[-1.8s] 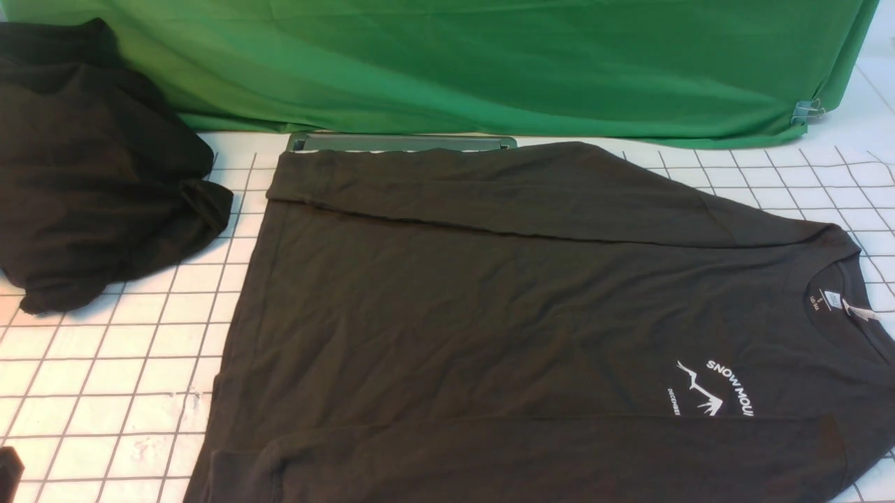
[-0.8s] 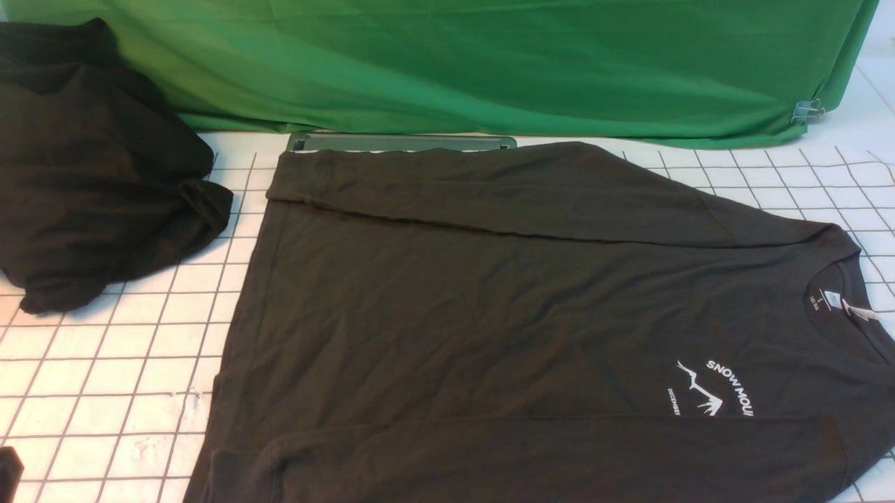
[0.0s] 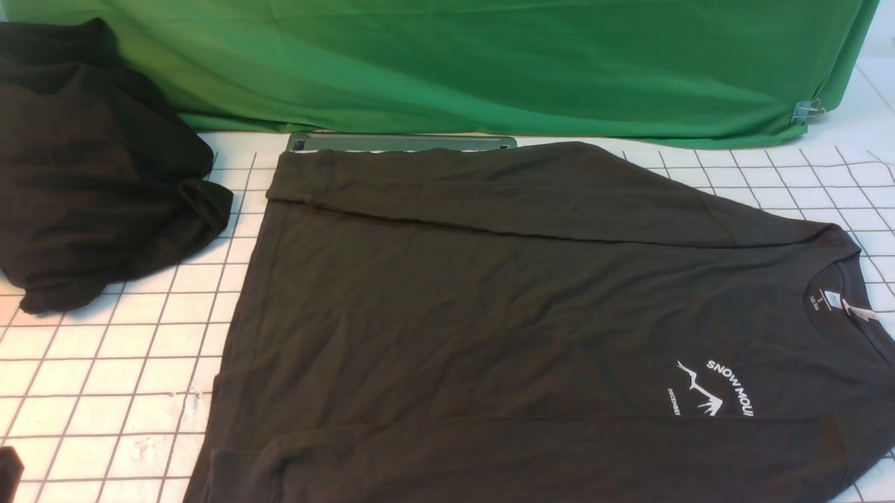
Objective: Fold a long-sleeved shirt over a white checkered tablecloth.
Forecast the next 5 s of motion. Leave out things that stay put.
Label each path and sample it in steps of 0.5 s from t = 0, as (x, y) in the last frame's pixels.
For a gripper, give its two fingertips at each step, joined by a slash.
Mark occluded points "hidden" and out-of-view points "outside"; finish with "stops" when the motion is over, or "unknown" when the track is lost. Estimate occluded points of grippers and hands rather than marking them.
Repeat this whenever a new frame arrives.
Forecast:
robot's left gripper: (6, 462)/(7, 462) (59, 435)/(58, 434) outside (167, 436)/(168, 436) (210, 469)/(233, 464) (203, 466)/(241, 460) (227, 465)/(230, 465) (235, 335)/(238, 334) (272, 235)/(275, 234) (270, 183)/(306, 176) (279, 203)/(312, 180)

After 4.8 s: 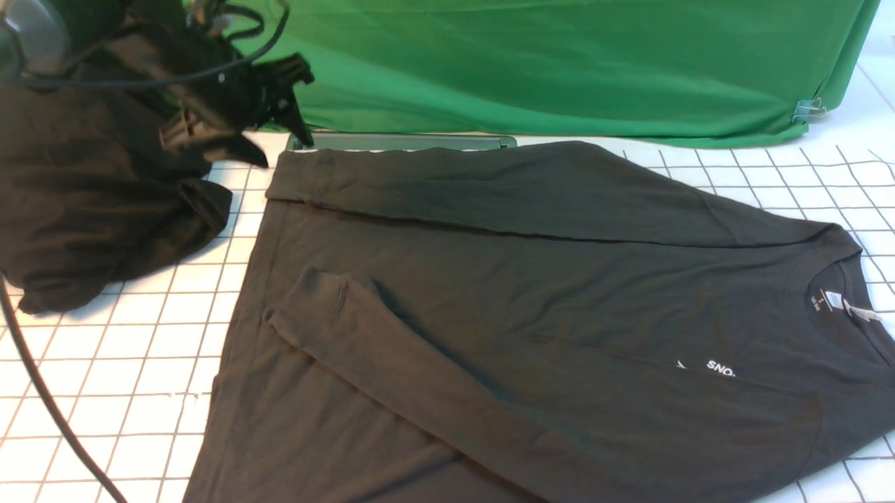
robot's left gripper: (270, 162)/(306, 142) (299, 216)/(326, 191) (312, 199)/(314, 197) (270, 132)/(272, 131) (266, 345)/(268, 345) (206, 390)/(245, 389) (173, 395)/(239, 392) (145, 450)/(217, 445) outside outside outside

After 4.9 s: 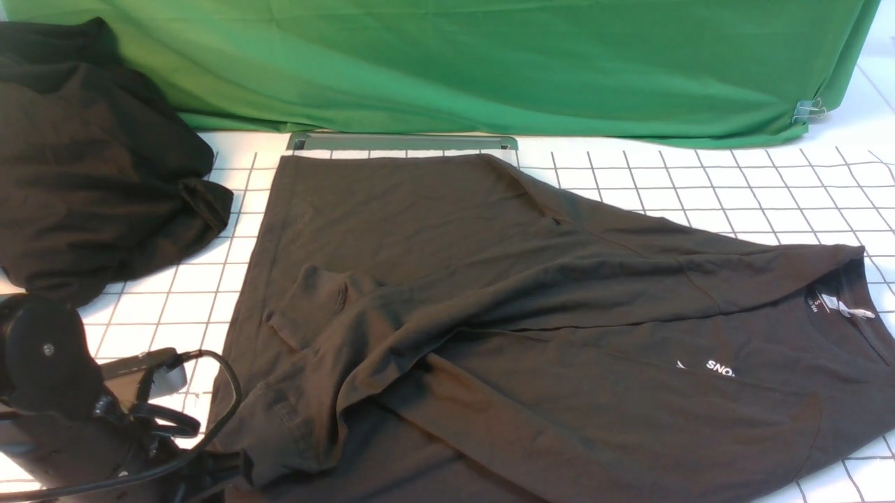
black long-sleeved shirt: (519, 352) (519, 352) (518, 353) (516, 355) (514, 357) (512, 366) (512, 373) (512, 348) (518, 322) (526, 297) (529, 281)
robot's left gripper: outside outside outside outside outside outside outside (190, 318)/(194, 317) (225, 215)/(228, 214) (254, 202)/(256, 201) (239, 200)/(241, 199)
robot's right gripper: outside outside outside/(814, 472) outside/(690, 496) outside/(643, 498) outside outside (663, 327)/(668, 323) (591, 214)/(596, 211) (585, 203)/(589, 201) (567, 187)/(576, 183)

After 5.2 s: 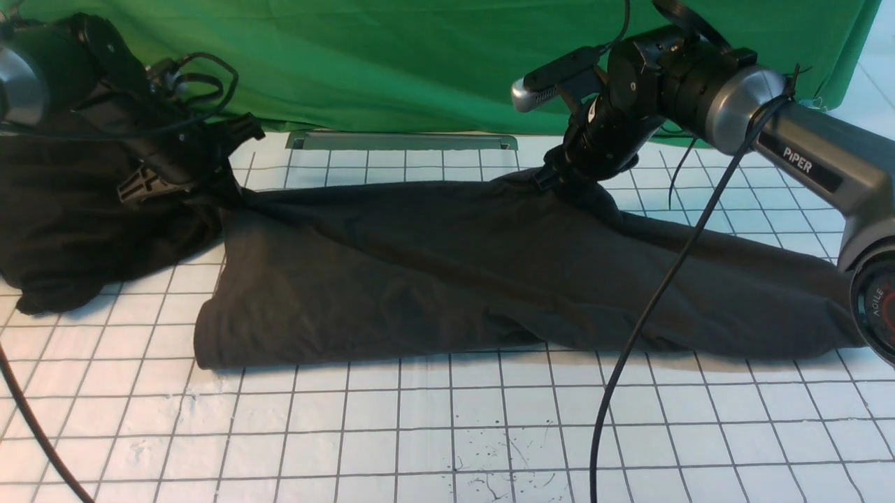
black long-sleeved shirt: (529, 277) (529, 282) (529, 282) (528, 282) (559, 285) (593, 287) (613, 288) (583, 294) (498, 304) stops
robot's left gripper: (234, 201)/(239, 198) (206, 181)/(246, 164) (201, 172)/(243, 159) (217, 169)/(251, 156) (250, 169)/(277, 159) (360, 299)/(384, 295) (345, 327)/(347, 327) (245, 215)/(247, 215) (230, 186)/(231, 186) (232, 189)/(235, 188) (299, 222)/(312, 219)
robot's right gripper: (556, 187)/(587, 173) (708, 68)/(740, 56) (864, 237)/outside (811, 318)/(862, 326) outside outside outside (756, 121)/(760, 121) (368, 231)/(385, 230) (414, 209)/(480, 199) (652, 243)/(653, 243)

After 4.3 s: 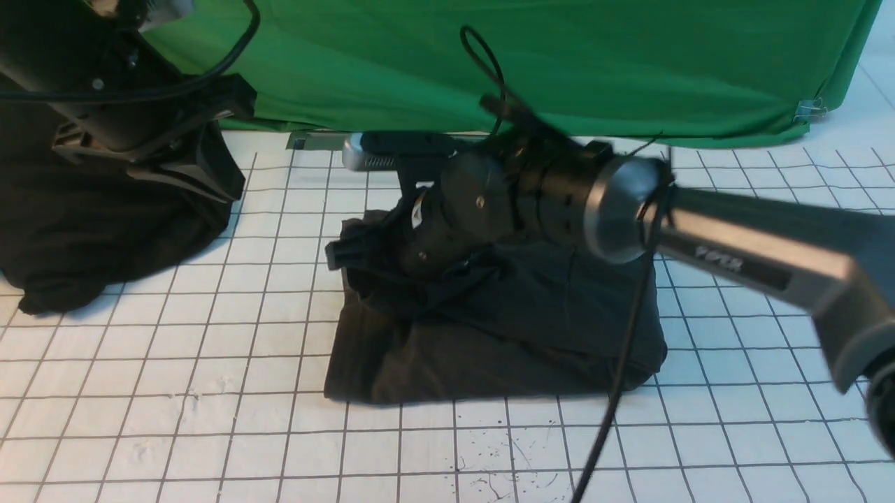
black long-sleeved shirt: (496, 306) (496, 306) (496, 306) (496, 306) (496, 306) (498, 310) (499, 314) (535, 382) stops
robot's left gripper: (232, 188)/(233, 187) (261, 184)/(269, 182) (311, 232)/(331, 228) (304, 269)/(332, 263) (303, 403)/(338, 397) (316, 385)/(359, 374) (340, 398)/(341, 397) (334, 487)/(336, 487) (313, 462)/(341, 460) (279, 312)/(336, 311) (278, 295)/(316, 296)
robot's right gripper: (348, 272)/(407, 270) (584, 144)/(609, 138) (655, 386)/(655, 386) (686, 332)/(695, 329) (617, 368)/(670, 355) (621, 374)/(639, 369) (635, 385)/(644, 383) (696, 473)/(706, 469) (681, 459)/(736, 436) (880, 358)/(894, 349) outside

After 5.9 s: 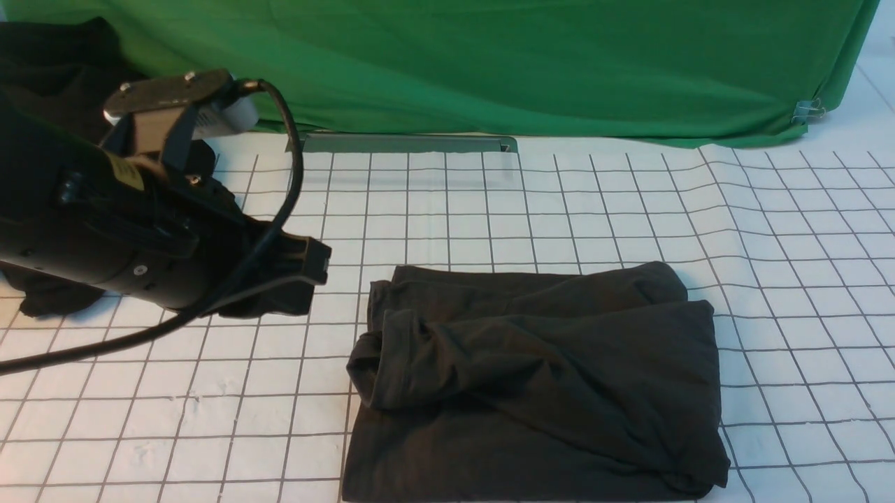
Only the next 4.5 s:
robot's left gripper: (290, 295)/(301, 295) (283, 295)/(295, 296) (283, 295)/(296, 296) (230, 223)/(231, 223) (79, 342)/(80, 342) (83, 393)/(84, 393) (66, 410)/(67, 410) outside (12, 458)/(14, 458) (25, 459)/(26, 459)

